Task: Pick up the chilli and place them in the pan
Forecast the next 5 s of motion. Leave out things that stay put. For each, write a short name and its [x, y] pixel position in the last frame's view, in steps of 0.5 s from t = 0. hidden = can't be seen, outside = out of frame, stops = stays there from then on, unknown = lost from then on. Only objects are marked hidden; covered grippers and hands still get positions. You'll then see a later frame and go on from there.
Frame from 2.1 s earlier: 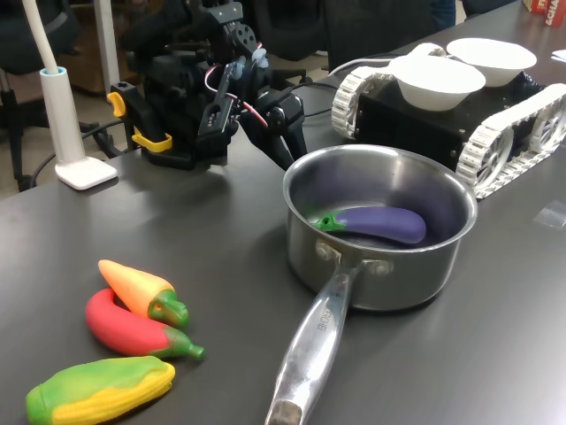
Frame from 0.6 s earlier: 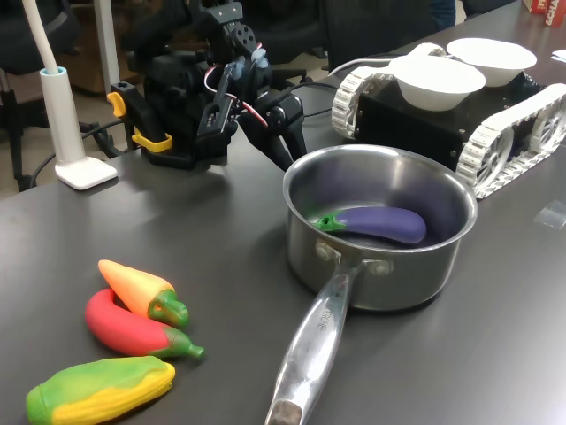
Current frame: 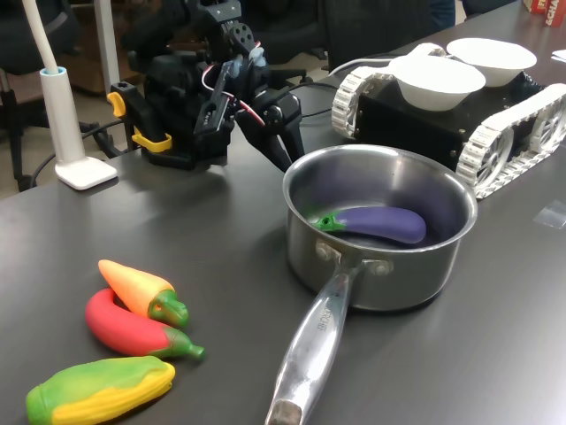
robot's right gripper: [303, 169] [302, 156] [307, 137] [309, 117] [305, 91] [294, 67] [283, 37] [262, 14] outside [170, 8] [144, 45]

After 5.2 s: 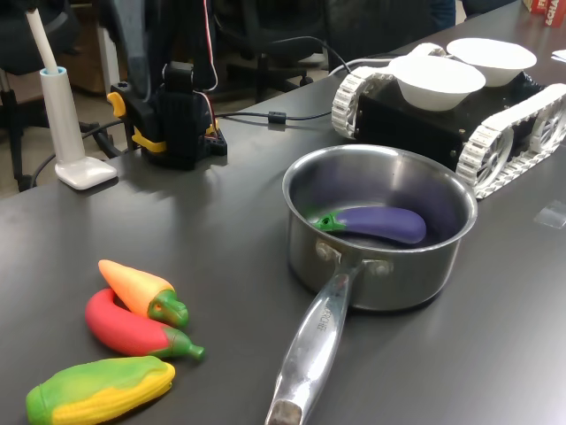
robot's right gripper: [138, 59] [119, 104] [137, 113] [150, 138] [142, 166] [135, 187] [142, 211] [146, 231] [146, 244] [147, 246] [148, 258]

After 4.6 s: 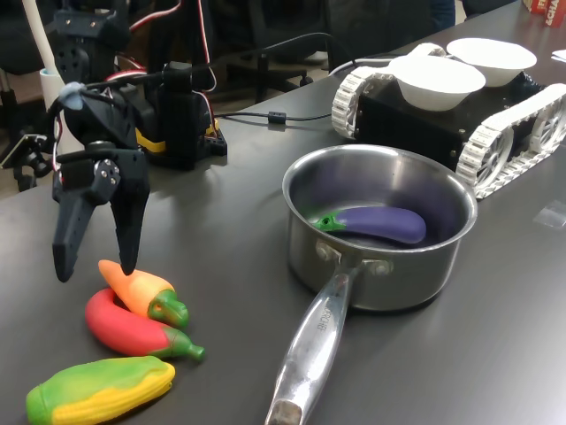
orange toy carrot: [144, 293] [144, 293] [144, 293] [146, 292] [146, 293] [145, 293] [147, 292] [148, 291] [150, 288] [157, 284] [166, 280]
robot's right gripper: [147, 248] [149, 259] [145, 264] [145, 262] [137, 260] [127, 272] [131, 279] [136, 287] [132, 302] [135, 309] [148, 306]

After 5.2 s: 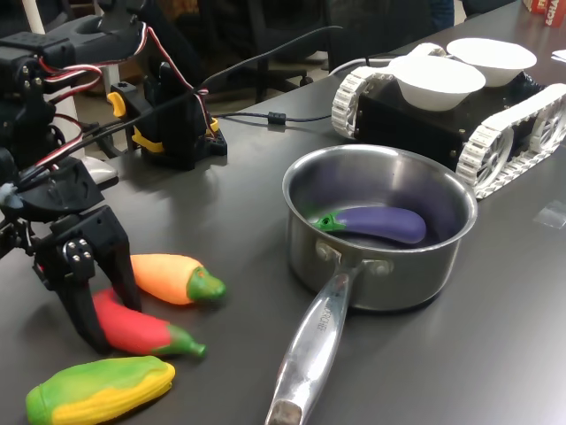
red chilli pepper: [141, 329] [150, 314] [149, 268] [100, 161] [115, 63] [185, 0] [303, 12] [370, 65] [385, 93] [390, 117] [385, 158]
orange toy carrot: [170, 278] [179, 267] [181, 265] [174, 271] stops
robot's right gripper: [141, 307] [131, 307] [127, 267] [68, 135] [70, 8] outside outside [376, 44] [397, 78] [403, 105] [397, 126]

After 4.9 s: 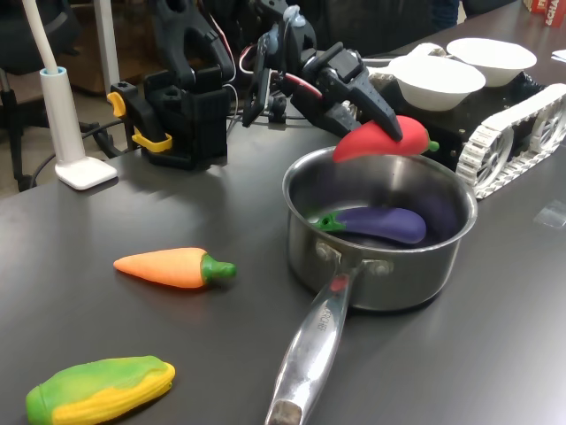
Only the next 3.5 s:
red chilli pepper: [384, 139] [391, 234] [408, 243] stops
robot's right gripper: [397, 128] [401, 106] [398, 91] [387, 51] [368, 82] [339, 129] [316, 168] [314, 170]

